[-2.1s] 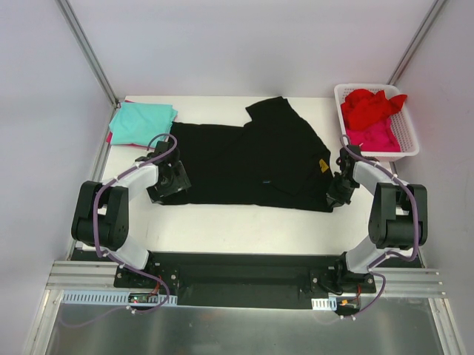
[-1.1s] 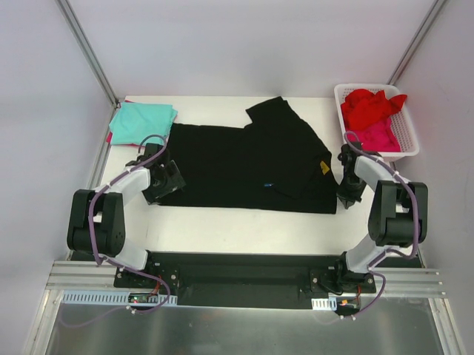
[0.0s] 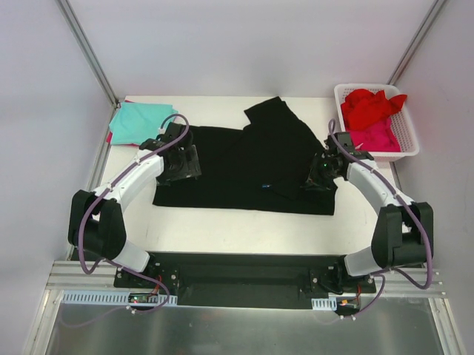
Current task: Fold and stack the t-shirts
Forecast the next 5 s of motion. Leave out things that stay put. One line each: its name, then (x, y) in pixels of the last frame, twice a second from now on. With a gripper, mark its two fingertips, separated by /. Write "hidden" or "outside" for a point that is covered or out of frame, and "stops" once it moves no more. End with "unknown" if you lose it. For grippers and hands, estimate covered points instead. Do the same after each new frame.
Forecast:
robot's right gripper: (302, 185)/(306, 187) (295, 187)/(299, 189) (295, 194)/(299, 195) (293, 197)/(297, 198) (295, 197)/(295, 198) (294, 187)/(294, 187) (287, 179)/(287, 179) (293, 190)/(297, 192) (294, 193)/(299, 195) (294, 195)/(297, 196) (295, 192)/(295, 192)

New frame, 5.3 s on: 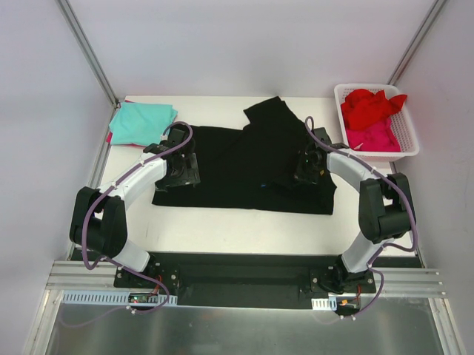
robot's left gripper: (167, 189)/(193, 185) (167, 189)/(193, 185) (167, 190)/(193, 186) (167, 190)/(193, 187) (167, 191)/(193, 187) (167, 189)/(193, 185) (172, 179)/(196, 174) (166, 186)/(189, 179) (163, 188)/(186, 179) (157, 192)/(179, 181) (168, 186)/(193, 178)
robot's right gripper: (294, 183)/(294, 183) (288, 175)/(288, 175) (279, 168)/(279, 168) (276, 161)/(276, 161) (269, 154)/(278, 156) (280, 164)/(290, 166) (299, 175)/(308, 177) (303, 177)/(311, 178) (304, 177)/(312, 178) (310, 178)/(317, 179) (308, 179)/(317, 181)

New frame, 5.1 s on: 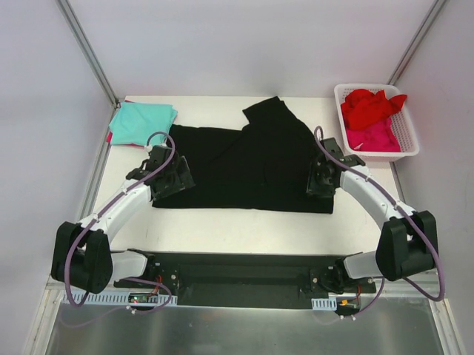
black t-shirt: (248, 163) (248, 163) (248, 163) (249, 168) (248, 174) (247, 177) stops
robot's left gripper: (167, 192)/(191, 184) (169, 198)/(192, 191) (170, 202)/(194, 194) (168, 209)/(191, 201) (168, 227)/(192, 218) (171, 184)/(198, 174) (182, 178)/(208, 173) (181, 172)/(205, 166) (177, 176)/(200, 170) (177, 159)/(199, 151) (177, 158)/(199, 150)
robot's right gripper: (309, 193)/(318, 194) (308, 203)/(315, 204) (306, 205)/(313, 206) (308, 219)/(314, 219) (318, 229)/(324, 230) (310, 192)/(318, 193) (286, 170)/(294, 170) (300, 167)/(307, 168) (295, 174)/(302, 176) (284, 152)/(291, 153) (288, 160)/(294, 162)

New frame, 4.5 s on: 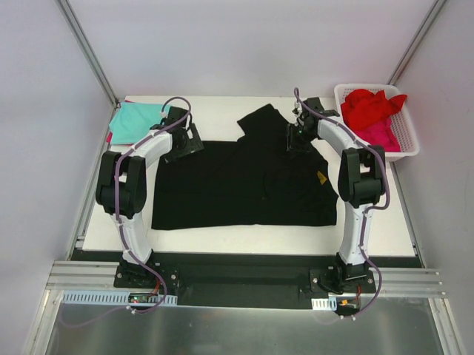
robot's left gripper: (177, 159)/(199, 151) (177, 158)/(199, 150) (177, 156)/(198, 148) (177, 156)/(198, 148) (185, 146)/(205, 138) (175, 148)/(195, 138) (169, 146)/(189, 135) (178, 120)/(201, 112) (174, 198)/(199, 193) (177, 197)/(202, 193) (174, 192)/(199, 187)
robot's right gripper: (284, 155)/(291, 157) (289, 160)/(296, 162) (290, 162)/(301, 166) (299, 168)/(312, 171) (301, 169)/(314, 171) (301, 169)/(314, 171) (301, 168)/(314, 171) (298, 149)/(312, 152) (308, 200)/(323, 202) (306, 201)/(321, 203) (306, 193)/(321, 196)

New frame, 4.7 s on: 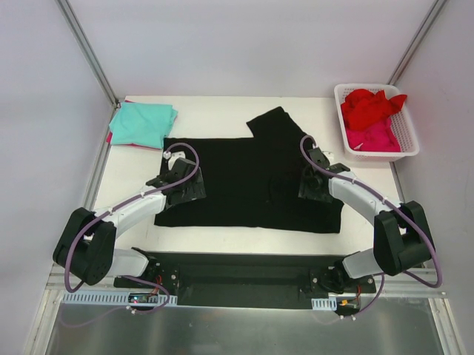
black t-shirt: (252, 179) (252, 179) (252, 179) (252, 184) (253, 186) (253, 186) (253, 186) (253, 186) (254, 184) (254, 187) (255, 189)
robot's left gripper: (175, 196)/(200, 192) (174, 193)/(198, 188) (174, 202)/(198, 196) (177, 207)/(202, 201) (170, 218)/(196, 212) (178, 193)/(205, 187) (181, 190)/(206, 186) (179, 193)/(202, 187) (182, 188)/(205, 182) (184, 201)/(208, 195) (181, 203)/(205, 197)
robot's right gripper: (306, 196)/(321, 199) (304, 194)/(319, 197) (302, 200)/(317, 203) (299, 210)/(314, 213) (306, 221)/(322, 224) (300, 206)/(319, 209) (292, 198)/(310, 201) stops

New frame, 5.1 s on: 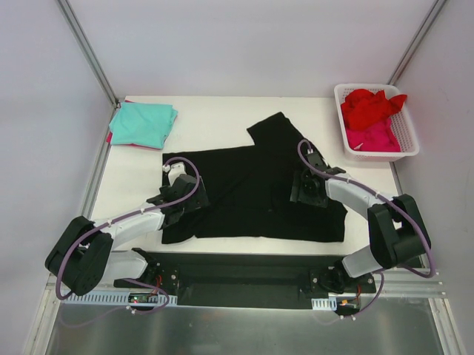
black t-shirt: (255, 189) (256, 192) (257, 198) stops
robot's left gripper: (180, 204)/(204, 198) (176, 205)/(200, 197) (175, 210)/(197, 200) (171, 205)/(195, 196) (181, 150)/(207, 143) (175, 145)/(198, 136) (178, 141)/(201, 133) (185, 152)/(206, 145) stops
robot's right gripper: (294, 202)/(313, 205) (299, 206)/(318, 211) (303, 212)/(322, 218) (308, 201)/(328, 208) (292, 143)/(315, 147) (284, 123)/(302, 127) (278, 124)/(291, 128) (284, 135)/(297, 140) (285, 134)/(299, 139) (286, 124)/(300, 128) (286, 126)/(300, 131)

